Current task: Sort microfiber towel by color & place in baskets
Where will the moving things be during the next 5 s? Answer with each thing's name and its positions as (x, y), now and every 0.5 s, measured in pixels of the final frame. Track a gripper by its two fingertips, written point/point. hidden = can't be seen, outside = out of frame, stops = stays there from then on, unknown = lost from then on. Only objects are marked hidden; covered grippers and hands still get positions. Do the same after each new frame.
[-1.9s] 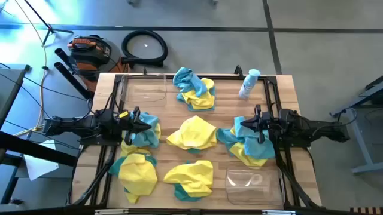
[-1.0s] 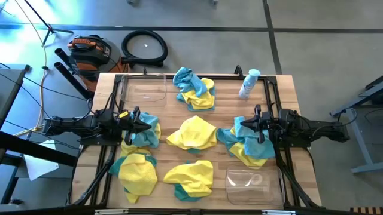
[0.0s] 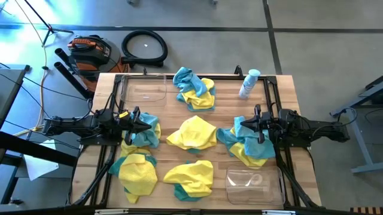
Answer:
light blue microfiber towel: (254, 139) (254, 139) (254, 139) (254, 139) (254, 139) (254, 139) (254, 139) (256, 142) (256, 131) (256, 158) (257, 185)
robot's right gripper: (241, 124)/(241, 124) (241, 124)/(241, 124) (241, 123)/(241, 123) (245, 115)/(245, 115) (249, 111)/(249, 111) (249, 119)/(250, 118) (249, 133)/(256, 129) (251, 140)/(255, 137) (255, 125)/(255, 125) (249, 141)/(249, 141) (262, 187)/(262, 187)

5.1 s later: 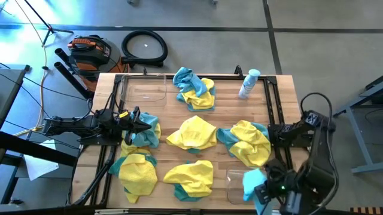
robot's left gripper: (151, 128)/(151, 128) (151, 128)/(151, 128) (151, 128)/(151, 128) (151, 128)/(151, 128) (152, 128)/(152, 128) (152, 128)/(152, 128) (151, 128)/(151, 128) (151, 128)/(151, 128) (147, 122)/(147, 122) (151, 116)/(151, 116) (168, 120)/(168, 120)
robot's right gripper: (264, 187)/(264, 187) (257, 183)/(257, 183) (249, 184)/(251, 183) (249, 185)/(254, 183) (252, 168)/(256, 164) (243, 143)/(246, 138) (221, 143)/(221, 142) (214, 123)/(214, 123) (214, 121)/(214, 121) (215, 121)/(215, 121) (229, 115)/(229, 115)

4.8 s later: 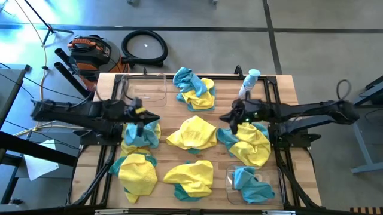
yellow microfiber towel: (193, 134) (193, 134) (193, 134) (193, 134) (193, 135) (192, 132) (175, 98) (154, 77) (144, 81) (147, 87) (150, 90)
robot's left gripper: (161, 118)/(161, 118) (185, 122)/(185, 122) (203, 121)/(205, 126) (198, 126)/(202, 131) (194, 133)/(197, 136) (195, 119)/(195, 119) (171, 86)/(171, 86) (141, 61)/(141, 61) (123, 68)/(123, 68) (135, 73)/(135, 73) (147, 86)/(147, 86)
robot's right gripper: (220, 118)/(220, 118) (235, 118)/(235, 118) (237, 126)/(237, 126) (238, 127)/(238, 127) (239, 127)/(239, 127) (238, 127)/(238, 127) (236, 121)/(236, 121) (235, 113)/(235, 113) (235, 109)/(235, 109) stops

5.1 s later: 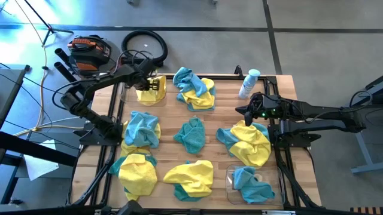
robot's right gripper: (235, 109)/(235, 109) (235, 109)/(235, 109) (235, 110)/(235, 110) (235, 110)/(235, 110) (235, 110)/(235, 110) (222, 114)/(222, 114) (211, 114)/(211, 114) (198, 111)/(198, 111) (192, 107)/(192, 107) (191, 88)/(191, 88) (188, 79)/(188, 79)

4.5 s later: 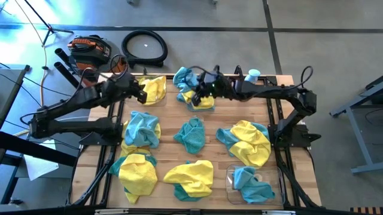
light blue microfiber towel: (189, 81) (189, 82) (189, 83) (191, 84) (197, 85) (209, 111) (222, 152) (238, 171) (254, 185) (253, 187) (250, 184)
robot's left gripper: (142, 84)/(145, 85) (146, 85)/(149, 88) (147, 86)/(150, 89) (148, 86)/(151, 88) (158, 100)/(159, 104) (160, 114)/(160, 118) (158, 125)/(159, 129) (157, 128)/(158, 132) (157, 124)/(158, 128) stops
robot's right gripper: (191, 88)/(191, 88) (188, 79)/(188, 79) (188, 84)/(193, 80) (193, 90)/(196, 88) (198, 83)/(198, 83) (218, 102)/(218, 102) (233, 147)/(233, 147) (261, 178)/(261, 178) (292, 181)/(292, 181) (264, 175)/(264, 175) (251, 184)/(251, 184)

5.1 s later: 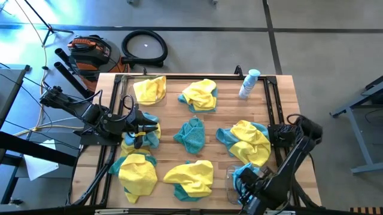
robot's left gripper: (157, 124)/(158, 128) (157, 124)/(158, 128) (159, 126)/(160, 130) (160, 126)/(160, 130) (160, 122)/(161, 125) (160, 111)/(162, 115) (161, 116)/(162, 117) (159, 123)/(159, 123) (145, 148)/(146, 148) (138, 165)/(144, 166) (138, 176)/(144, 177)
robot's right gripper: (249, 184)/(249, 184) (246, 186)/(246, 186) (245, 187)/(248, 186) (247, 185)/(251, 182) (236, 169)/(240, 167) (224, 137)/(224, 137) (219, 126)/(219, 126) (226, 126)/(226, 126) (229, 130)/(229, 130) stops

